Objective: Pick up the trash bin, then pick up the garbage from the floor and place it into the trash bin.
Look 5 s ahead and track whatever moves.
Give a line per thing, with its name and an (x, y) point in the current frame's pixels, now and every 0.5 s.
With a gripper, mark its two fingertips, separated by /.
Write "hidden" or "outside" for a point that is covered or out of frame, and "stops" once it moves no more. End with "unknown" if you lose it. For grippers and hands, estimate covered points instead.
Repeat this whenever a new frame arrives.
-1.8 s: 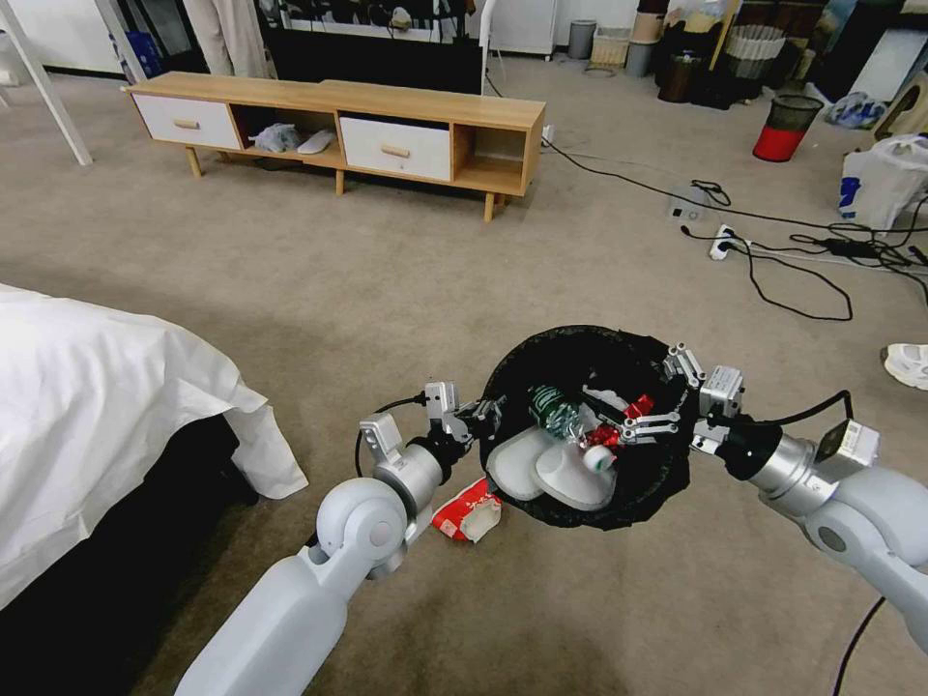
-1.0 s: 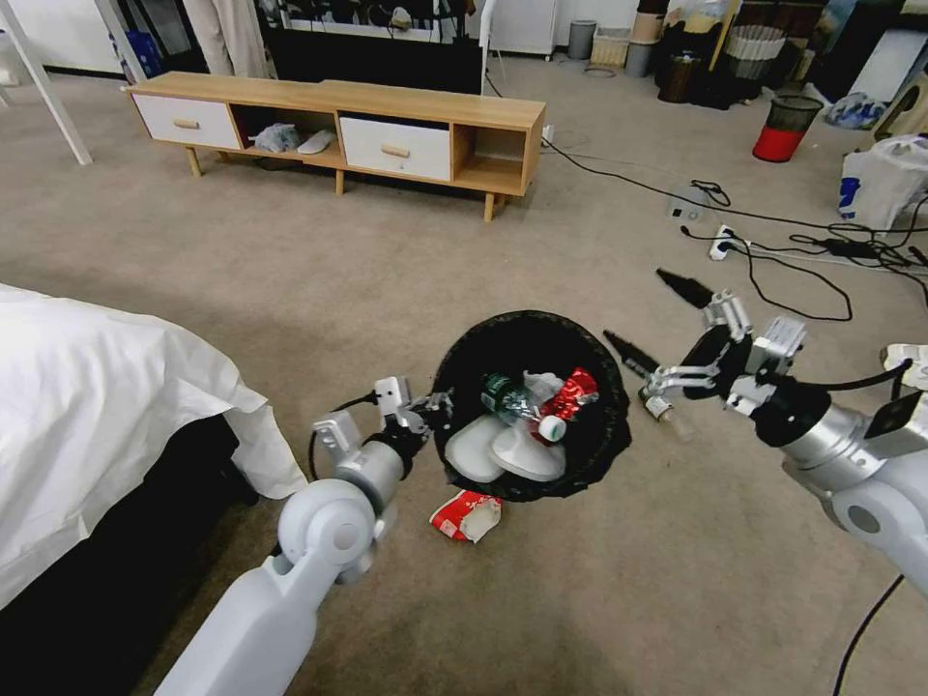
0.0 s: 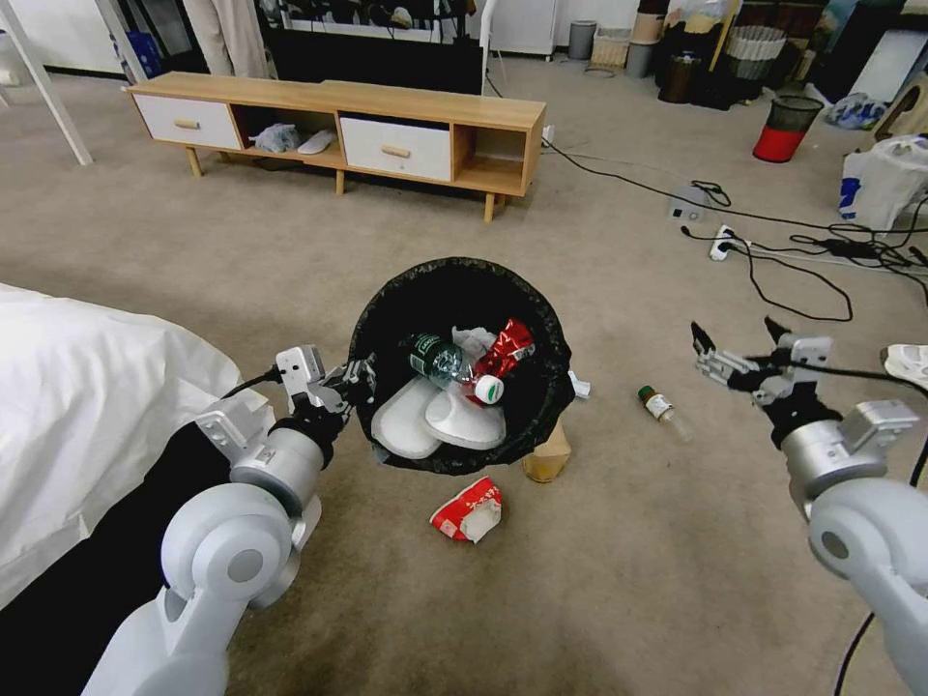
trash bin with black liner: (461, 367) (458, 357) (460, 351) (460, 351) (463, 349) stops
red and white paper bag: (468, 512) (468, 512) (471, 512) (477, 512) (502, 515) (527, 519) (547, 522) stops
brown paper bag: (545, 449) (545, 449) (548, 449) (554, 449) (583, 458) (612, 466) (635, 473) stops
robot's left gripper: (374, 345)/(376, 345) (371, 334)/(373, 333) (372, 328)/(374, 327) (372, 328)/(374, 327) (374, 328)/(376, 327) (375, 324)/(377, 324) (378, 321)/(381, 320) (379, 323)/(380, 322) (381, 327)/(383, 327) stops
robot's right gripper: (772, 327)/(699, 329) (747, 368)/(679, 368) (740, 374)/(673, 375) (732, 380)/(667, 380) (723, 387)/(659, 388) (710, 397)/(649, 400) (671, 430)/(618, 437) (618, 451)/(575, 467) (599, 462)/(566, 492) (572, 467)/(547, 504) (544, 483)/(525, 527)

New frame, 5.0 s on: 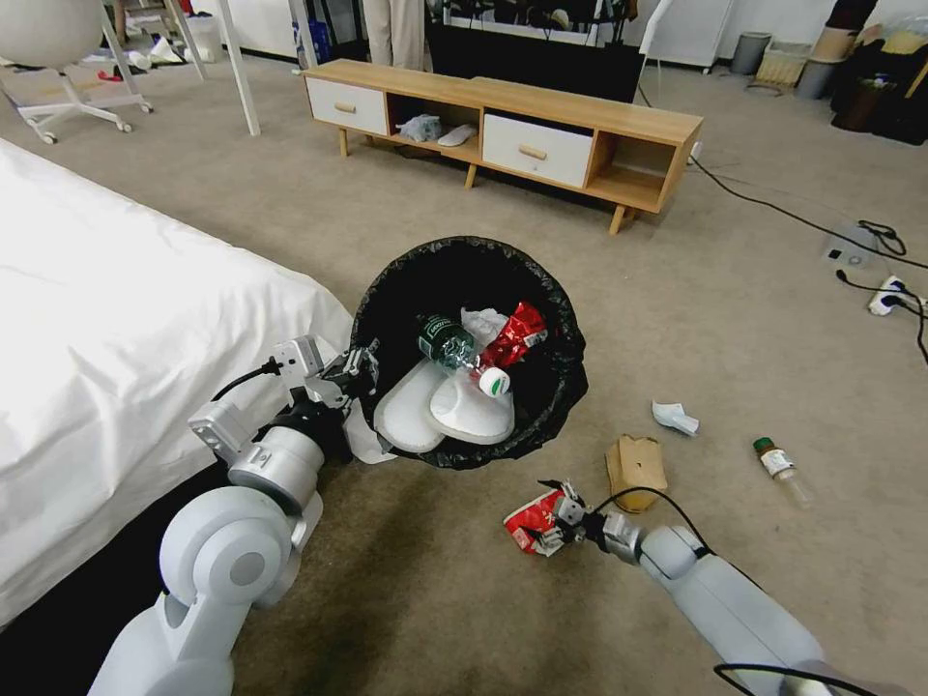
red and white paper bag: (542, 522) (563, 550) (568, 548) (570, 547) (572, 551) (576, 557) (581, 564) (587, 569) (588, 569) (596, 557) (628, 504)
robot's right gripper: (544, 483)/(525, 527) (562, 517)/(547, 565) (568, 513)/(554, 562) (577, 496)/(560, 545) (573, 497)/(556, 547) (569, 525)/(552, 575) (571, 529)/(553, 578) (569, 558)/(559, 587) (562, 569)/(562, 570) (580, 541)/(580, 542) (616, 494)/(616, 495)

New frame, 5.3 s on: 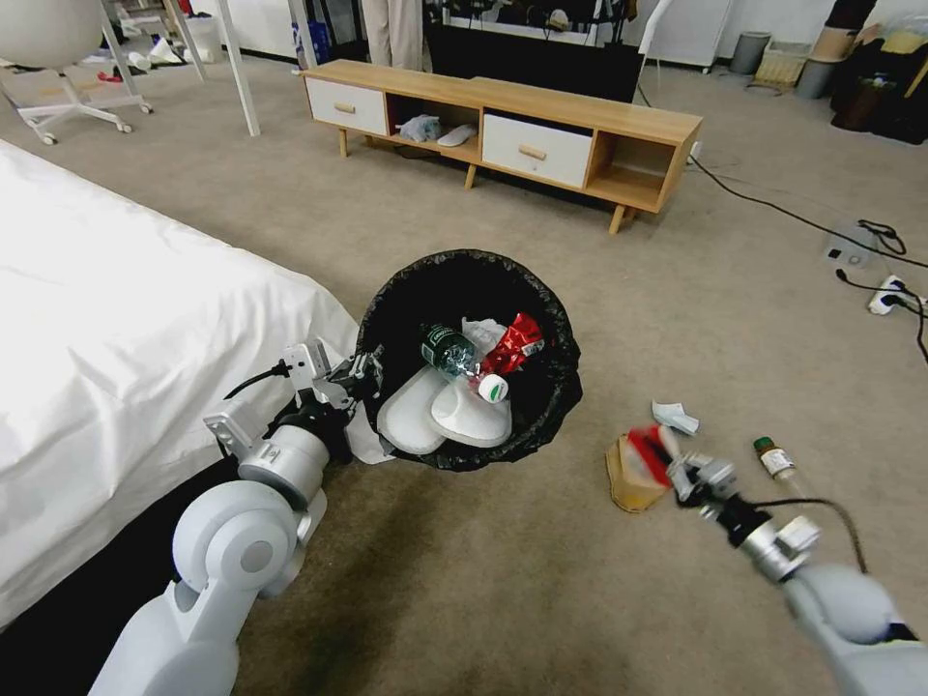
trash bin with black liner: (468, 361) (480, 383) (497, 407) (529, 432) (565, 420) (567, 423) (570, 435) (577, 445) (579, 445) (578, 443) (573, 440)
red and white paper bag: (655, 455) (688, 371) (708, 300) (650, 330) (639, 351) (614, 372) (602, 381) (600, 380) (588, 391) (568, 409) (548, 423)
robot's left gripper: (384, 337)/(386, 337) (385, 348)/(387, 347) (419, 390)/(421, 389) (454, 407)/(455, 407) (493, 386)/(495, 386) (495, 387)/(497, 387) (498, 402)/(500, 401) (502, 411)/(504, 410) (508, 412)/(509, 412) (506, 414)/(508, 413) (499, 407)/(501, 407)
robot's right gripper: (663, 427)/(663, 427) (720, 329)/(719, 329) (699, 274)/(698, 274) (645, 304)/(645, 305) (643, 320)/(643, 320) (607, 349)/(607, 349) (602, 347)/(602, 348) (601, 347)/(601, 347) (596, 352)/(596, 352) (602, 350)/(586, 365) (616, 344)/(572, 382)

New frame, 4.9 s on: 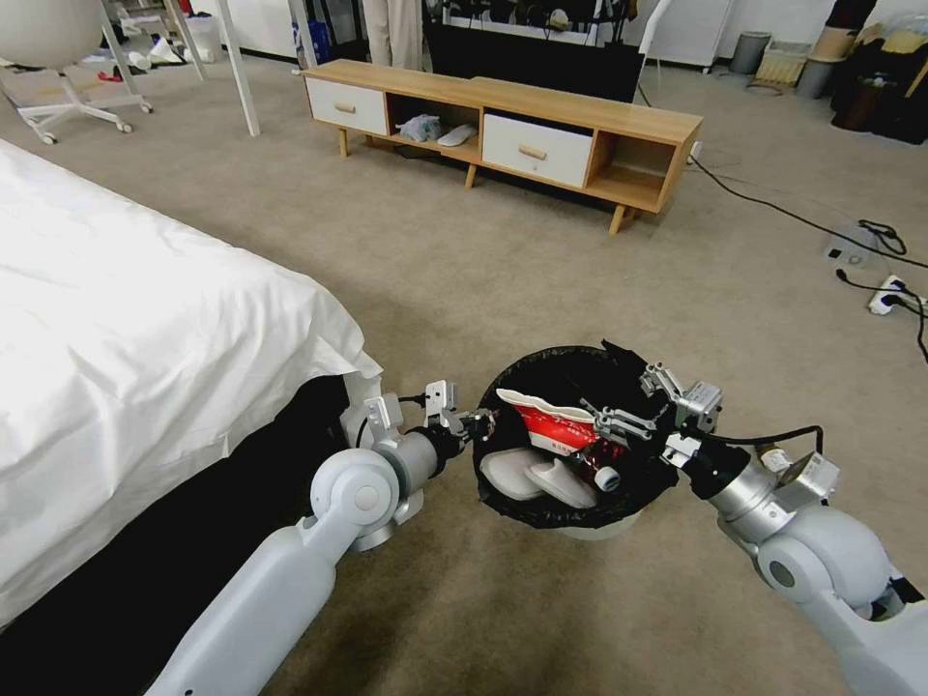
trash bin with black liner: (577, 441) (555, 438) (533, 432) (513, 416) (507, 402) stops
red and white paper bag: (552, 423) (531, 420) (510, 415) (489, 402) (482, 389) (481, 386) (482, 390) stops
robot's left gripper: (502, 409)/(503, 409) (489, 409)/(490, 409) (460, 407)/(462, 406) (440, 391)/(441, 391) (430, 377)/(432, 376) (430, 374)/(432, 374) (433, 380)/(435, 379) stops
robot's right gripper: (613, 345)/(574, 379) (624, 337)/(573, 380) (676, 283)/(616, 321) (726, 282)/(661, 303) (730, 344)/(668, 356) (713, 431)/(660, 451) (683, 481)/(642, 514) (655, 472)/(625, 511) (635, 469)/(609, 508) (639, 469)/(612, 506) (650, 472)/(620, 507)

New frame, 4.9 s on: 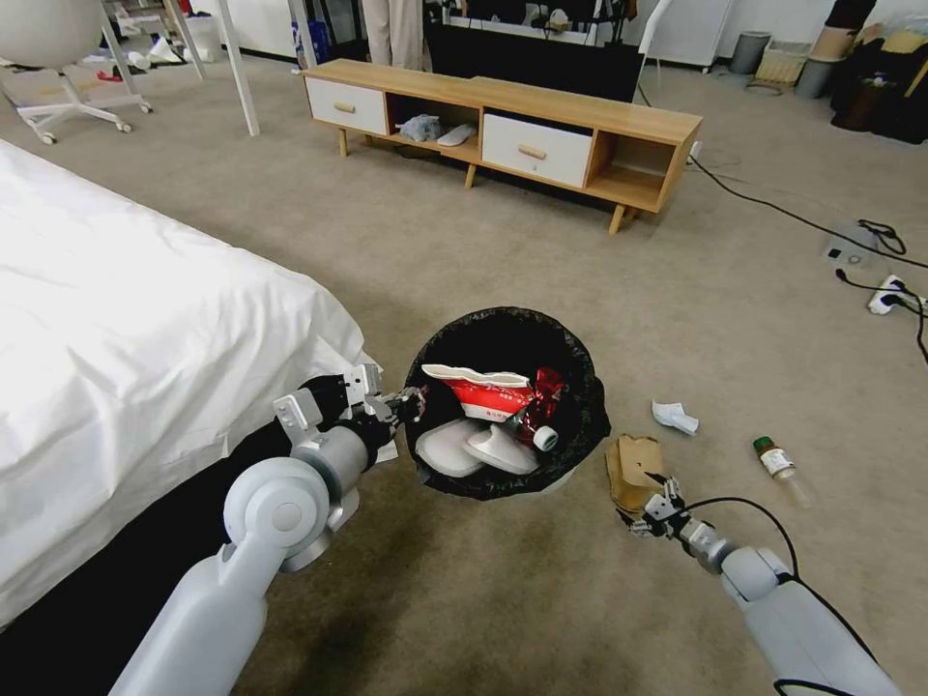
trash bin with black liner: (506, 403) (506, 406) (506, 406) (506, 406) (506, 406) (508, 407) (507, 408) (507, 411) (517, 414) (531, 412) (542, 407)
red and white paper bag: (481, 393) (480, 396) (480, 396) (480, 396) (480, 396) (482, 397) (482, 398) (482, 400) (492, 402) (505, 400) (515, 394)
brown paper bag: (635, 473) (635, 473) (642, 467) (646, 466) (649, 464) (697, 425) (747, 352) (738, 280) (667, 264) (623, 295) (606, 335)
robot's left gripper: (430, 383)/(431, 383) (430, 385)/(432, 384) (429, 384)/(431, 384) (429, 384)/(431, 384) (429, 385)/(431, 384) (430, 385)/(432, 385) (430, 385)/(432, 385) (431, 390)/(432, 389) (439, 392)/(441, 392) (470, 389)/(471, 389) (477, 379)/(479, 378)
robot's right gripper: (650, 473)/(620, 509) (654, 466)/(623, 499) (642, 471)/(626, 488) (631, 478)/(631, 478) (627, 472)/(627, 472) (679, 426)/(679, 426) (734, 358)/(733, 358) (735, 279)/(735, 279) (656, 276)/(655, 277) (614, 323)/(613, 323) (595, 368)/(595, 368)

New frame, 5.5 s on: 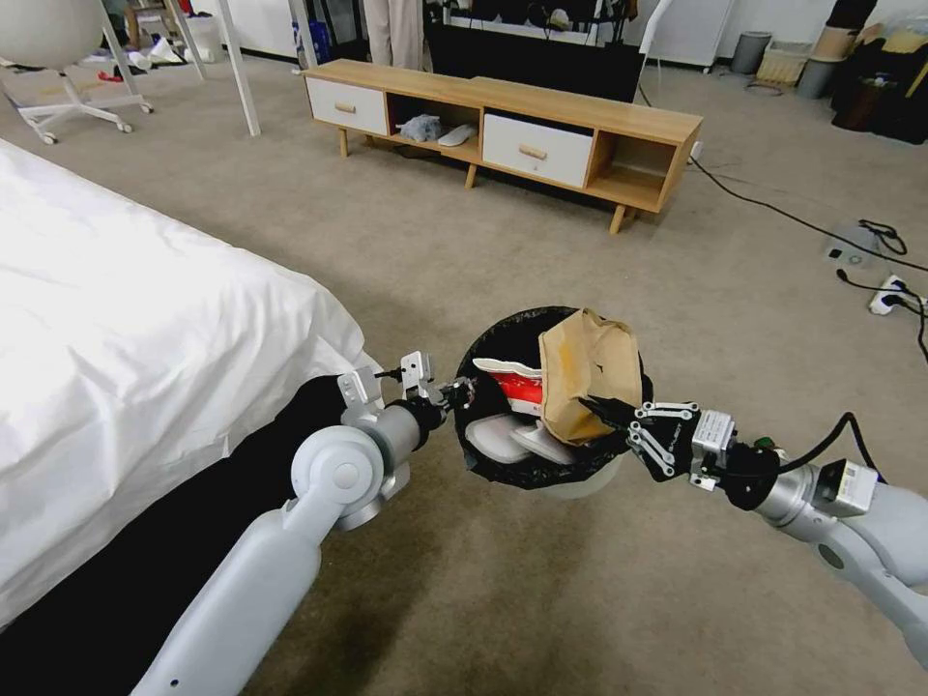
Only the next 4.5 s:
trash bin with black liner: (554, 402) (561, 405) (566, 407) (569, 396) (571, 387) (567, 385) (560, 384) (568, 393) (581, 397) (583, 395)
red and white paper bag: (525, 389) (531, 391) (537, 385) (541, 376) (543, 369) (540, 367) (534, 368) (539, 366) (551, 369) (553, 366)
brown paper bag: (590, 376) (599, 365) (601, 356) (603, 357) (603, 359) (598, 361) (593, 364) (590, 366) (592, 367) (598, 359)
robot's left gripper: (479, 377)/(481, 377) (485, 384)/(487, 384) (491, 383)/(493, 383) (494, 365)/(496, 365) (496, 359)/(498, 359) (495, 360)/(496, 359) (486, 364)/(488, 364) (494, 373)/(495, 372) (509, 375)/(510, 375) (511, 370)/(513, 370)

